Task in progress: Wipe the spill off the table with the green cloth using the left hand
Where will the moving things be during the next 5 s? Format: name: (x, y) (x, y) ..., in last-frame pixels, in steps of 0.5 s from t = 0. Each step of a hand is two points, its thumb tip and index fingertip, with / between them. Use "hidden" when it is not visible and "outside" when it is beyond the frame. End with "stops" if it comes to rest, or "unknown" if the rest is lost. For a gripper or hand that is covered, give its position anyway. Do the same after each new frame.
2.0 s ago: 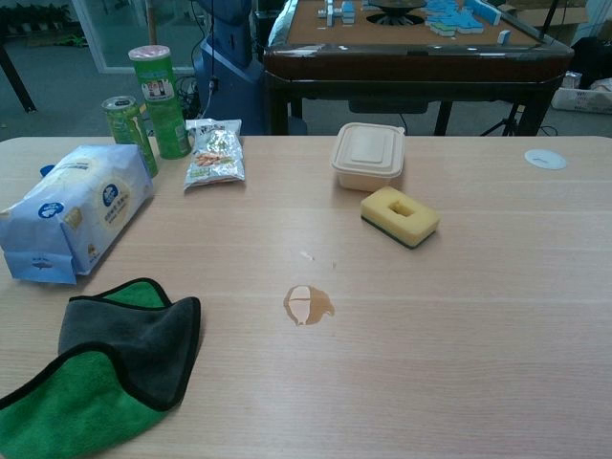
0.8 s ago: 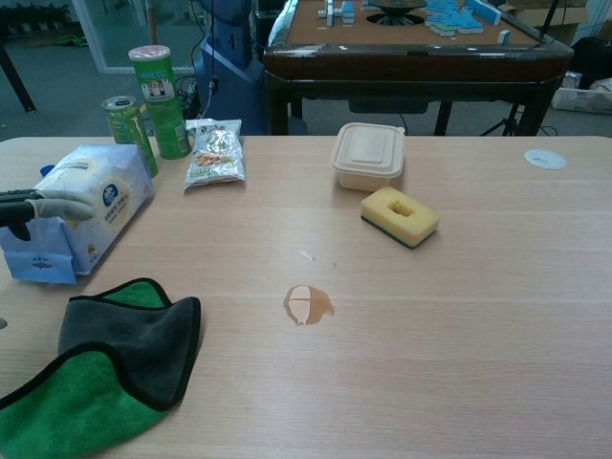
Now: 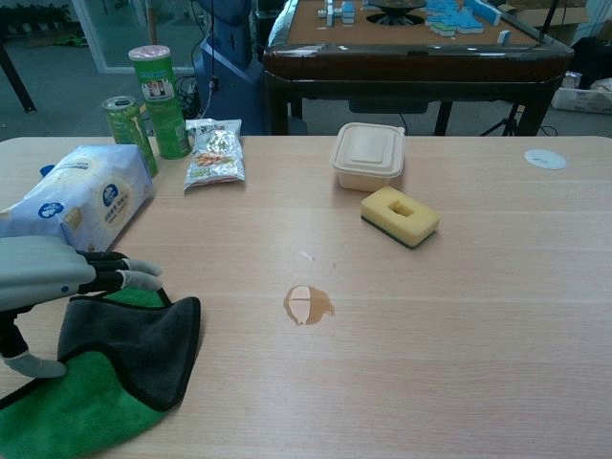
green and grey cloth: (100, 379) (107, 377) (130, 354) (130, 356) (128, 363) (122, 361) (138, 308) (202, 239) (275, 272) (296, 301) (265, 292)
left robot hand: (65, 370)/(161, 285) (86, 374)/(173, 297) (129, 342)/(200, 273) (130, 347)/(169, 308) (130, 355)/(155, 325) (132, 352)/(138, 323) (147, 297)/(132, 271) (205, 227)/(184, 203) (278, 260)/(262, 236) (304, 287)/(293, 265) (269, 283)/(258, 266)

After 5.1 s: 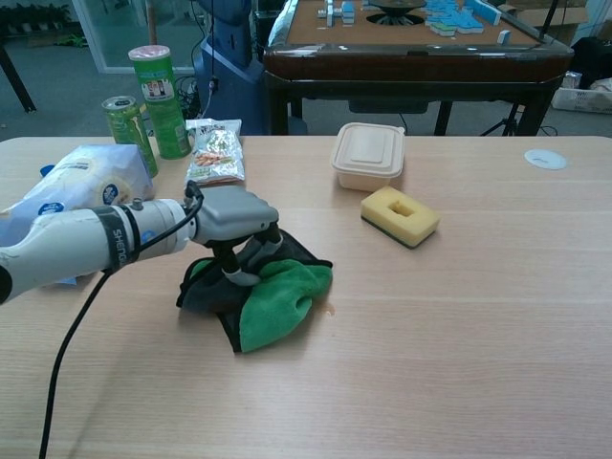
green and grey cloth: (256, 289) (287, 319) (305, 328) (282, 298) (280, 298) (283, 306) (264, 293) (196, 251) (168, 256) (170, 270) (170, 270)
left robot hand: (259, 280)/(249, 265) (297, 318)/(285, 299) (319, 324)/(307, 305) (291, 286)/(279, 271) (291, 293)/(279, 278) (294, 302)/(282, 285) (267, 280)/(257, 265) (191, 231)/(179, 216) (148, 229)/(139, 212) (111, 203)/(149, 127) (81, 185)/(110, 100)

